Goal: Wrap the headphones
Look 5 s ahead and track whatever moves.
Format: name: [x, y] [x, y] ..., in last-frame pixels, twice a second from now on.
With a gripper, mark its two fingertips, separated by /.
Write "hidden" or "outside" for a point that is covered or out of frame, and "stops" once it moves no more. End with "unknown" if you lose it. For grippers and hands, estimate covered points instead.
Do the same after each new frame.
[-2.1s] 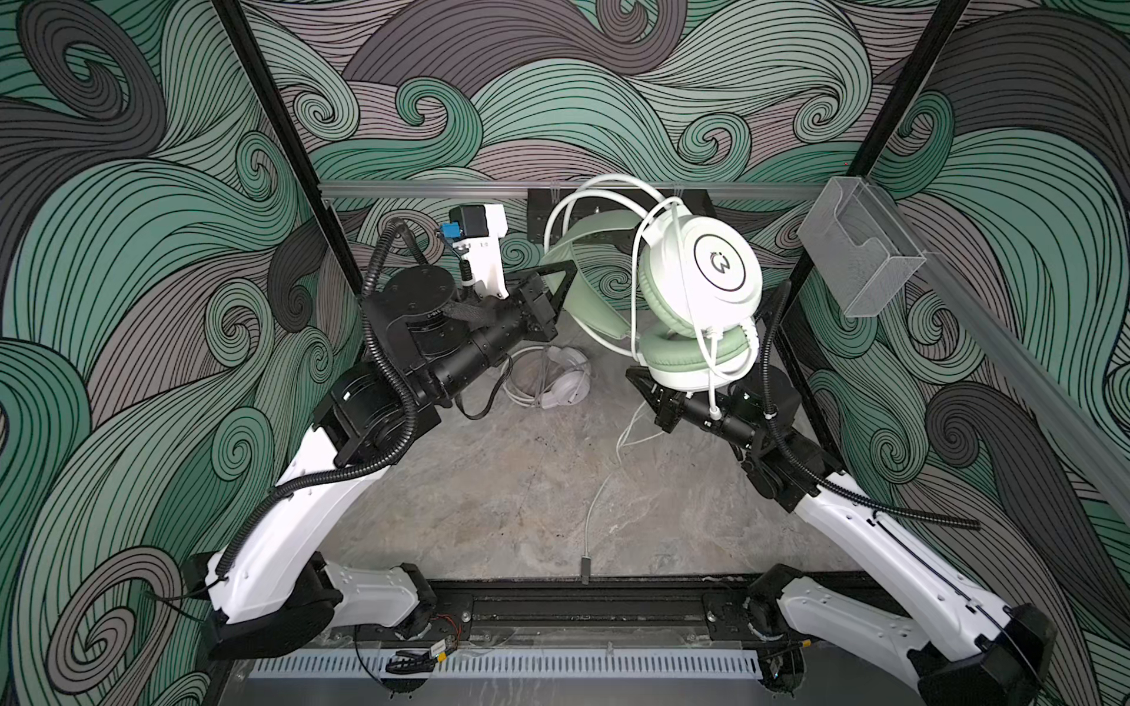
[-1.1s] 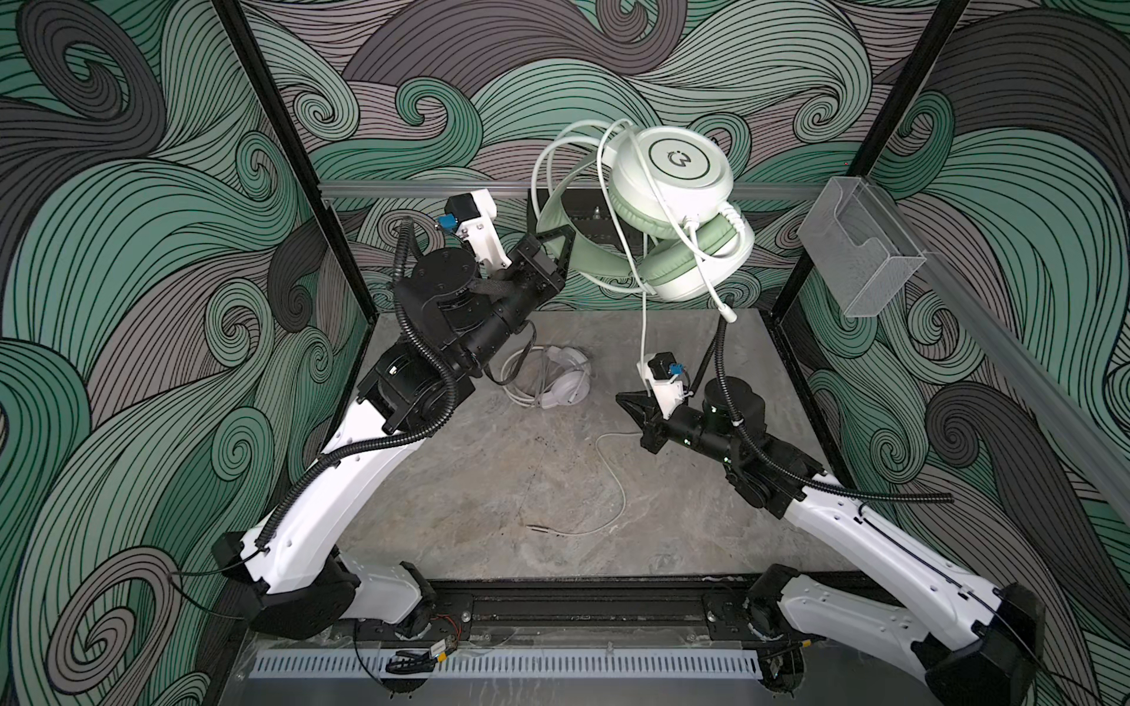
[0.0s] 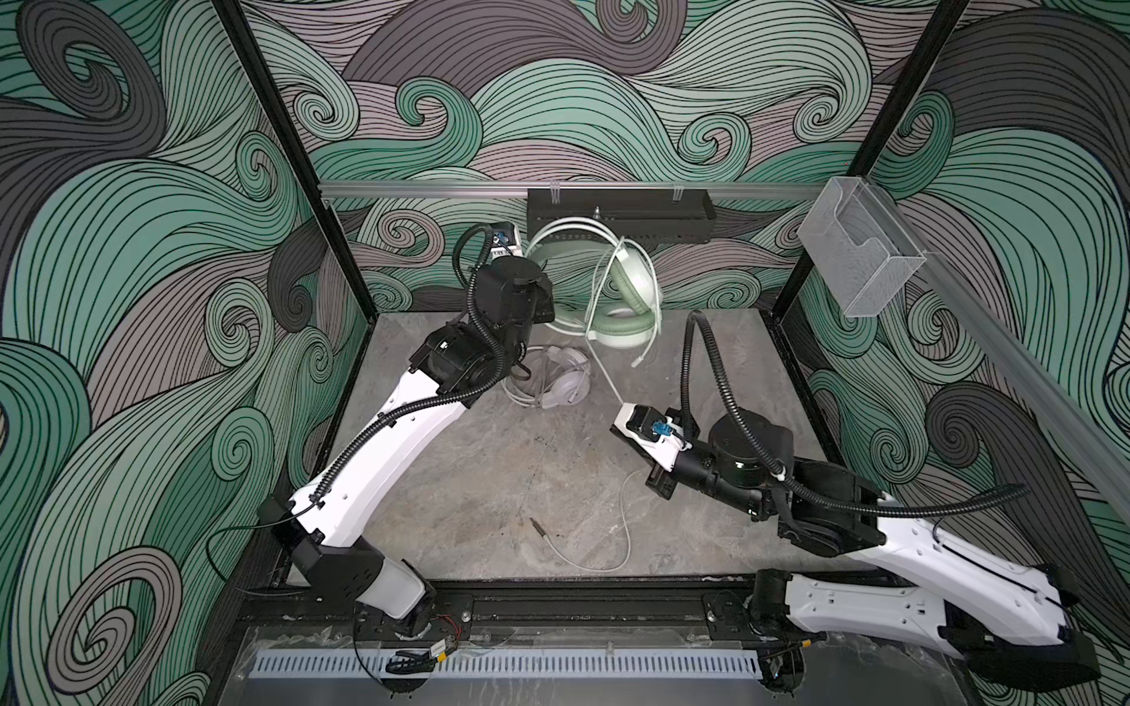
mint green headphones with cable: [602, 286] [594, 361] [594, 411] [604, 424] [611, 429] [649, 405] [685, 345] [687, 263] [652, 192] [609, 184] [596, 238]
robot's left gripper: [523, 275]/[525, 275] [537, 330]/[539, 330] [537, 359]/[538, 360] [541, 369]/[542, 370] [552, 368]/[554, 369] [572, 340]/[574, 341] [596, 296]/[598, 297] [600, 220]/[602, 220] [549, 192]/[550, 191] [511, 202]/[513, 201] [509, 235]/[511, 234]
robot's right gripper: [611, 431]/[612, 430] [611, 404]/[612, 403] [633, 383]/[634, 382] [661, 371]/[662, 370] [678, 365]/[684, 359] [672, 357]/[680, 352] [654, 363]/[661, 358] [641, 373]/[643, 371] [636, 383]/[636, 382] [622, 417]/[622, 416] [610, 435]/[611, 433]

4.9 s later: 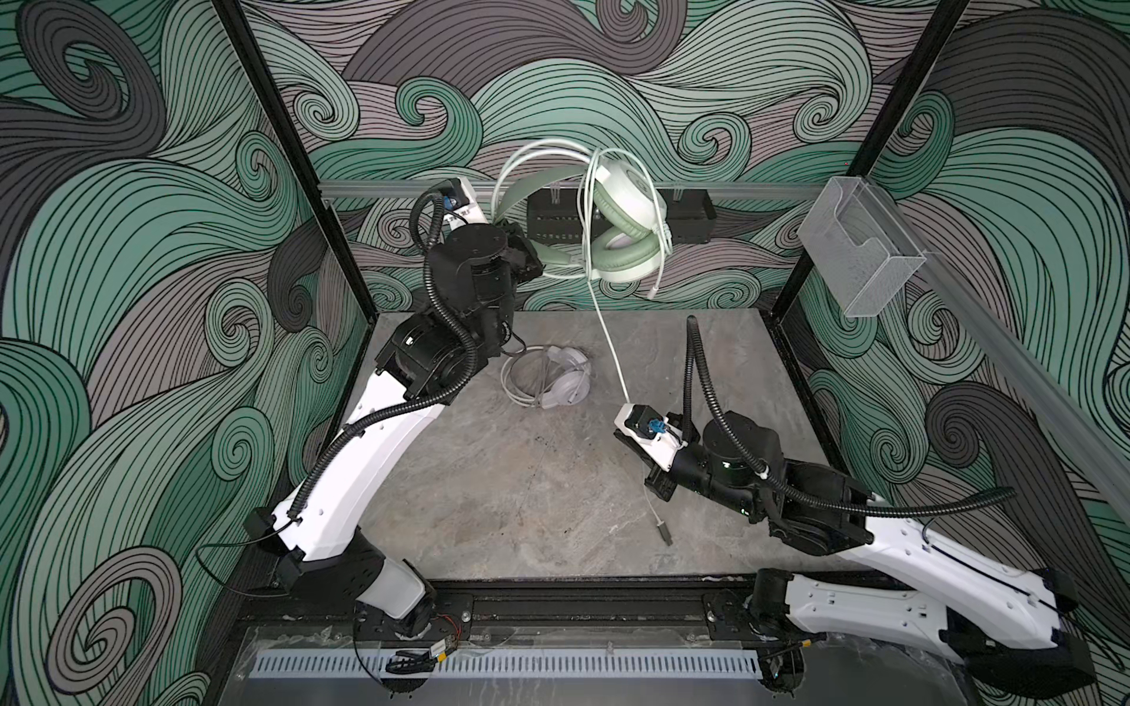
mint green headphones with cable: [595, 215] [602, 328] [583, 399] [593, 424] [601, 434] [622, 418] [659, 364] [657, 284] [657, 235] [662, 212] [643, 178]
robot's left gripper: [502, 225]/[504, 224] [528, 304]/[530, 304] [527, 348]/[529, 348] [534, 367]/[536, 368] [547, 368]/[549, 369] [559, 352]/[561, 354] [570, 293]/[572, 294] [551, 242]/[552, 242] [551, 210]/[553, 210] [556, 197]/[557, 197] [539, 191]/[541, 190]
robot's right gripper: [615, 435]/[616, 434] [617, 403]/[617, 401] [632, 379]/[633, 377] [658, 376]/[658, 375] [673, 371]/[678, 366] [666, 377]/[675, 368] [655, 364]/[667, 352] [647, 371]/[657, 359] [644, 372]/[646, 370] [641, 376]/[642, 375] [626, 395]/[627, 393]

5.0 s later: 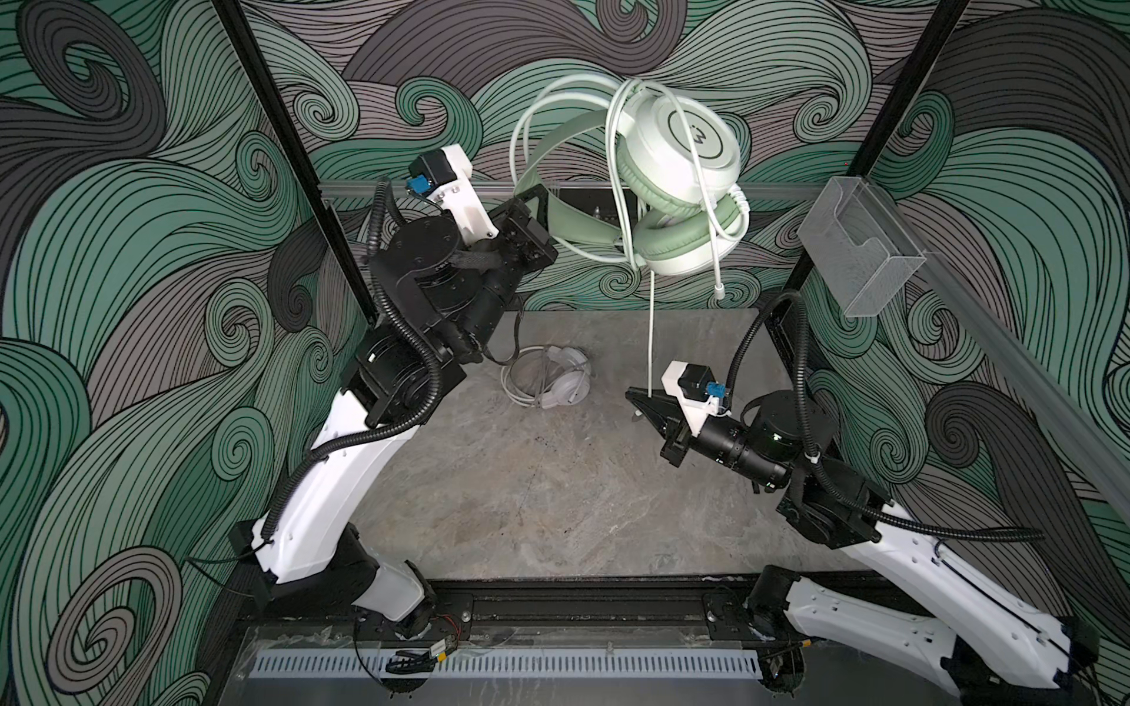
mint green headphones with cable: [643, 178] [634, 244] [618, 335] [606, 406] [607, 439] [613, 455] [612, 466] [608, 467] stops
robot's left gripper: [539, 191]/[541, 190] [547, 243]/[549, 243] [543, 319]/[544, 319] [547, 371]/[548, 372] [548, 398]/[550, 399] [561, 409]/[562, 410] [566, 416]/[568, 417] [563, 418]/[564, 419] [559, 420]/[560, 421] [550, 422]/[551, 423] [545, 423]/[547, 424]
robot's right gripper: [626, 395]/[627, 393] [608, 410]/[609, 408] [613, 396]/[614, 394] [630, 405]/[631, 403] [634, 422]/[634, 421] [639, 427]/[640, 425] [651, 425]/[654, 416] [649, 427]/[656, 412] stops

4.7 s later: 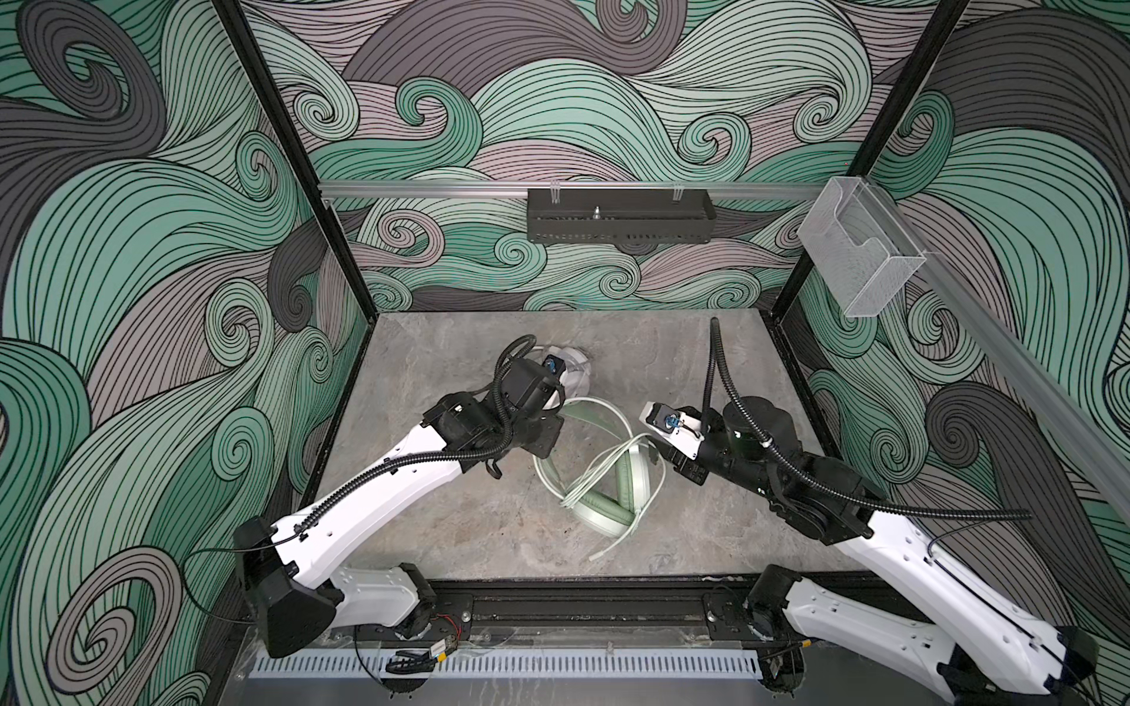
mint green headphones with cable: [599, 469] [601, 461] [607, 452] [649, 415] [684, 369] [681, 388] [671, 409] stops
robot's left gripper: [547, 424]/[549, 425] [542, 424]/[544, 424] [550, 418]/[551, 419] [597, 393]/[598, 393] [629, 371]/[630, 371] [632, 391]/[633, 391] [620, 427]/[625, 425] [613, 431]/[644, 419] [615, 430]/[659, 422] [489, 449]/[534, 453] [388, 453]/[435, 445]
robot's right gripper: [649, 436]/[660, 414] [650, 435]/[665, 410] [659, 405]/[688, 375] [702, 369]/[759, 346] [717, 369]/[778, 352] [717, 375]/[777, 359] [716, 376]/[776, 360] [719, 378]/[780, 362] [713, 387]/[769, 381] [721, 406]/[769, 411] [709, 400]/[754, 403]

